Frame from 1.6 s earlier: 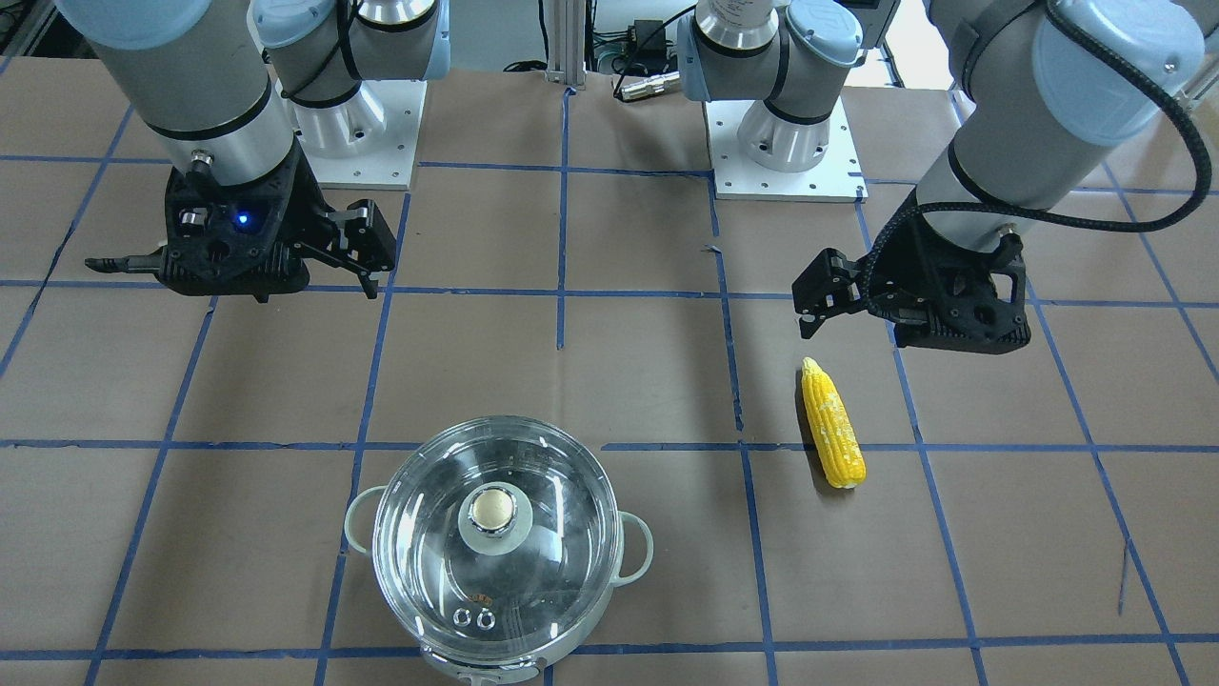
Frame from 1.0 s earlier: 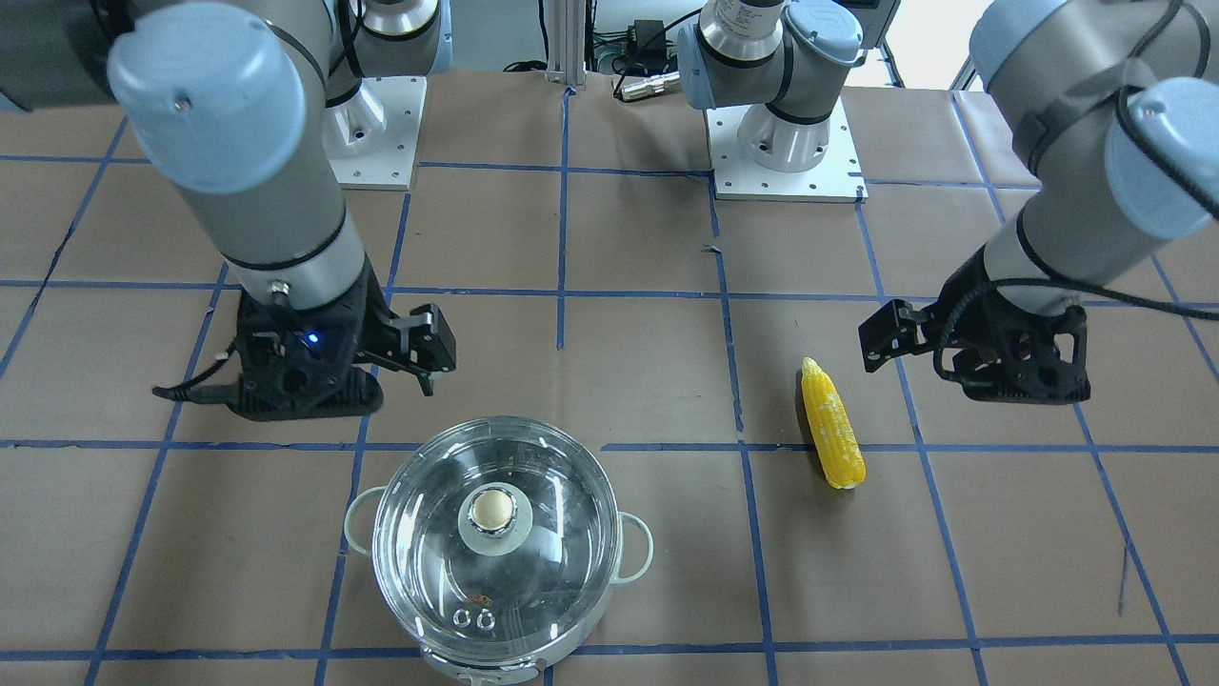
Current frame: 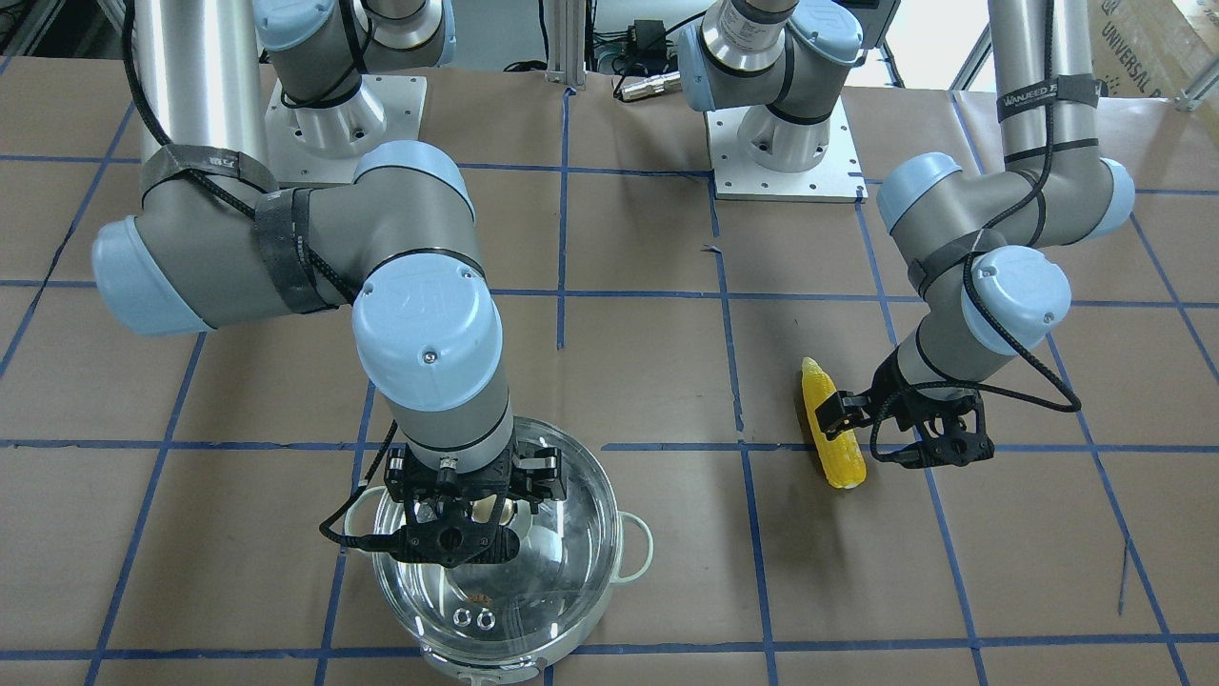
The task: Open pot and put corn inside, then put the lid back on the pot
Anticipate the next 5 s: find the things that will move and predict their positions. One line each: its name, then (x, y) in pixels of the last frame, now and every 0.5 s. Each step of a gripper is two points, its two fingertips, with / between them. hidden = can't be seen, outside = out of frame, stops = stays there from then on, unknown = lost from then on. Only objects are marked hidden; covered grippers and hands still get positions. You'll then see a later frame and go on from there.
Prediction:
glass pot lid: (497, 537) (484, 530) (472, 523) (397, 520) (239, 524) (141, 520) (131, 508) (134, 505) (138, 502) (137, 505) (154, 512)
yellow corn cob: (831, 423) (831, 423) (831, 423) (829, 425) (825, 429) (784, 434) (699, 452) (625, 498) (551, 545) (527, 558) (522, 557)
robot's left gripper: (896, 423)/(830, 432) (886, 417)/(822, 426) (874, 415)/(812, 426) (872, 434)/(813, 445) (859, 448)/(835, 452) (824, 447)/(803, 451) (720, 482)/(696, 486) (617, 543)/(593, 547) (557, 542)/(535, 547) (553, 532)/(512, 541) (593, 528)/(504, 541)
robot's right gripper: (533, 503)/(448, 503) (525, 507)/(464, 506) (516, 507)/(467, 506) (427, 489)/(372, 492) (189, 518)/(132, 526) (154, 495)/(101, 505) (148, 487)/(98, 495) (154, 482)/(104, 490) (154, 483)/(104, 492) (153, 484)/(103, 493) (132, 488)/(77, 497)

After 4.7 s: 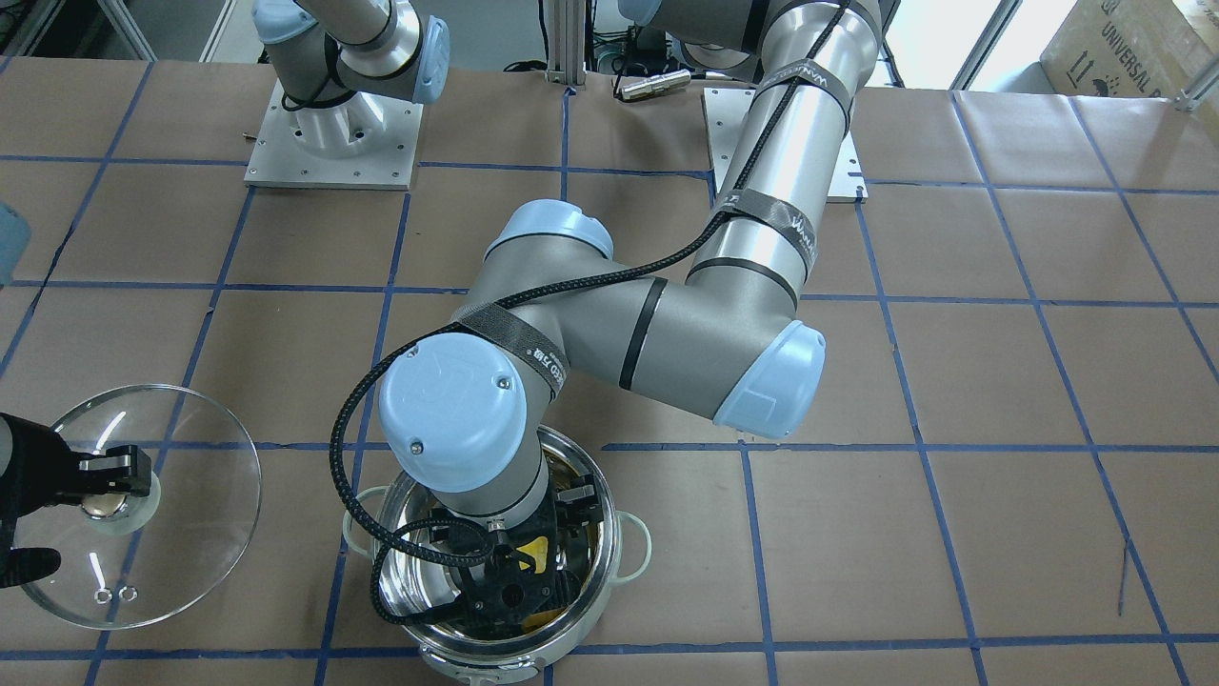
glass pot lid: (135, 507) (169, 516) (202, 525) (256, 530) (338, 532) (420, 533) (467, 531) (487, 528) stops
robot's left gripper: (570, 529)/(499, 544) (624, 529)/(533, 533) (720, 504)/(624, 493) (824, 380)/(728, 372) (849, 324)/(754, 319) (830, 313)/(740, 305) (832, 316)/(746, 309) (843, 320)/(755, 313) (846, 320)/(758, 314) (848, 315)/(758, 308) (848, 309)/(759, 303)
robot's right gripper: (148, 486)/(97, 495) (125, 489)/(66, 500) (203, 490)/(144, 503) (303, 502)/(244, 511) (408, 517)/(352, 518) (465, 510)/(414, 506) (493, 501)/(443, 497) (518, 492)/(469, 488) (523, 490)/(475, 487) (520, 497)/(473, 494) (519, 501)/(471, 498)

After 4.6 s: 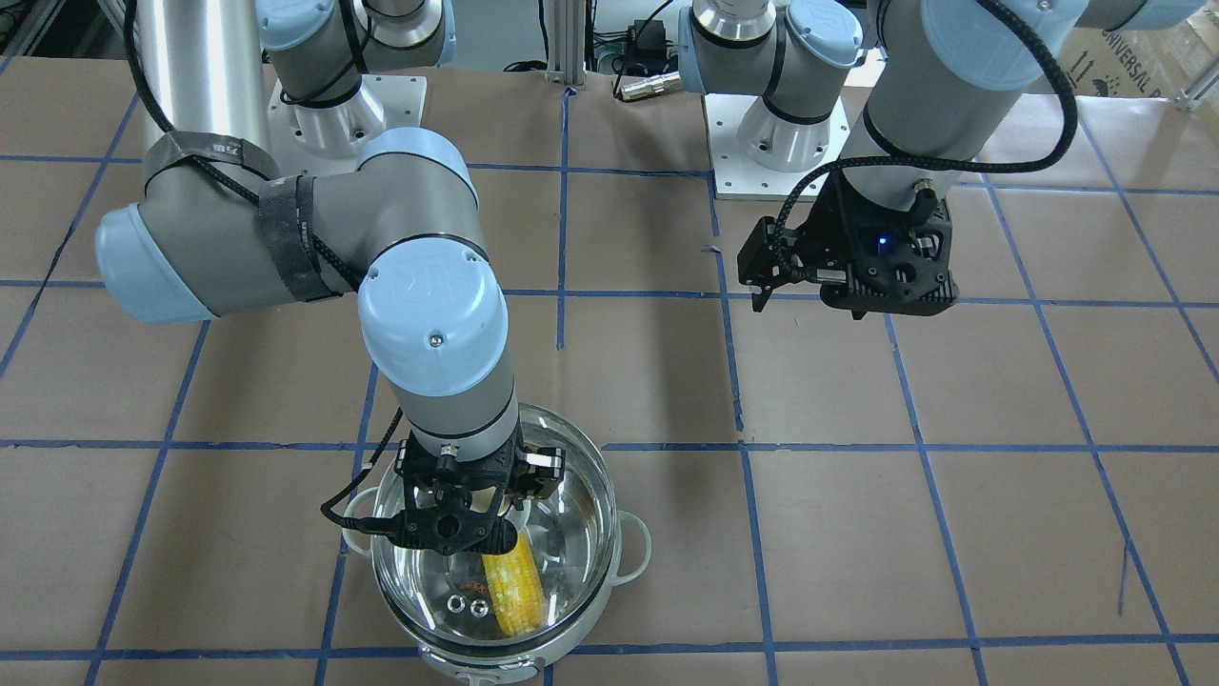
robot's right gripper: (520, 498)/(472, 495) (520, 501)/(472, 498) (520, 501)/(473, 498) (519, 502)/(471, 499) (517, 504)/(469, 500) (517, 507)/(469, 503) (520, 512)/(468, 507) (528, 515)/(449, 509) (468, 515)/(379, 513) (371, 389)/(271, 398) (354, 272)/(255, 287)

